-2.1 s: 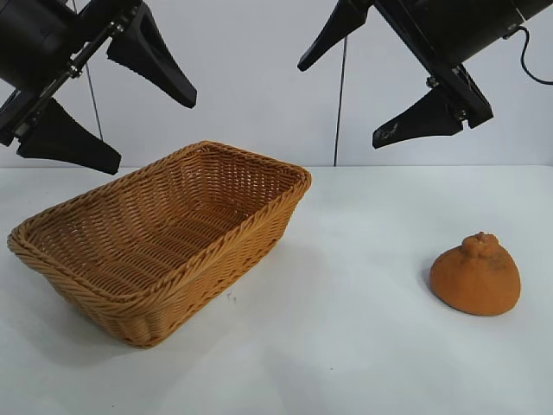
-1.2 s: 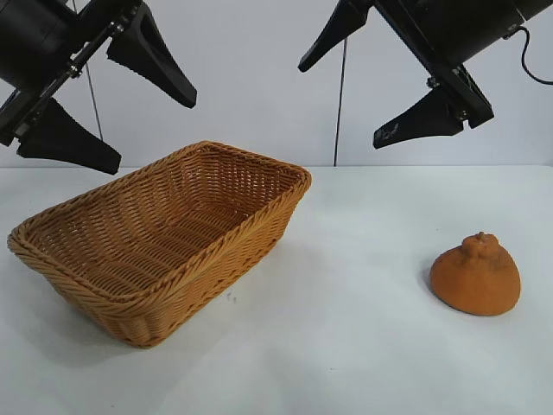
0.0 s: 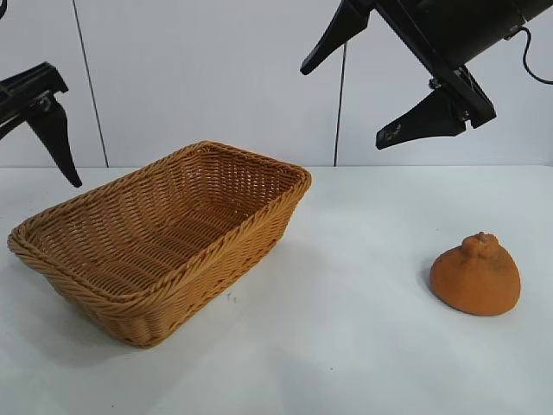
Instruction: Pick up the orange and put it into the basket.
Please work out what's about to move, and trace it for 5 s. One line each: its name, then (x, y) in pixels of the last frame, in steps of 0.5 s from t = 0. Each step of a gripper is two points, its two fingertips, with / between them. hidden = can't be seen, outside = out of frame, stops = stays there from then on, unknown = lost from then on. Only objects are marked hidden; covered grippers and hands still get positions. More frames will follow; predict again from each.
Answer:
brown wicker basket: (160, 240) (160, 240) (160, 240) (162, 239) (199, 210) (226, 214) (234, 243) (248, 254) stops
robot's left gripper: outside/(56, 196) (1, 285)/(69, 238) (26, 329)/(86, 283) (57, 308)/(65, 302) (85, 243)/(93, 238) (104, 221)/(112, 219) (114, 234)/(121, 232) (132, 255)/(141, 252) (107, 230)/(161, 215) outside/(37, 150) outside

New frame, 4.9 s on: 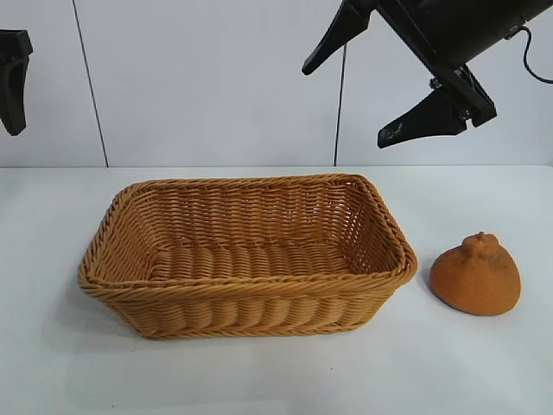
orange with knobbed top: (475, 276) (475, 276) (475, 276) (475, 276) (475, 276) (475, 276) (475, 276) (475, 276) (480, 251) (496, 178) (499, 103)
robot's right gripper: (323, 94)/(369, 138) (325, 99)/(372, 141) (325, 99)/(372, 142) (332, 121)/(383, 159) (371, 166)/(429, 191) (443, 195)/(507, 210) (490, 204)/outside (453, 270)/(511, 291) (479, 283)/(483, 285) (497, 189)/(501, 190) (505, 105)/(509, 106)

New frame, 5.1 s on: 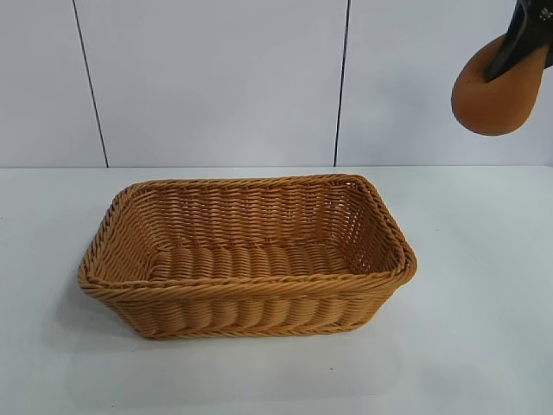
orange with knobbed top: (499, 85) (346, 125) (251, 197) (254, 239) (263, 255) stops
robot's right gripper: (500, 92)/(504, 93) (352, 123)/(356, 124) (250, 198)/(254, 199) (235, 234)/(265, 242) (259, 169)/(314, 172) (362, 129)/(416, 125) (514, 122)/outside (551, 138)/outside outside outside outside

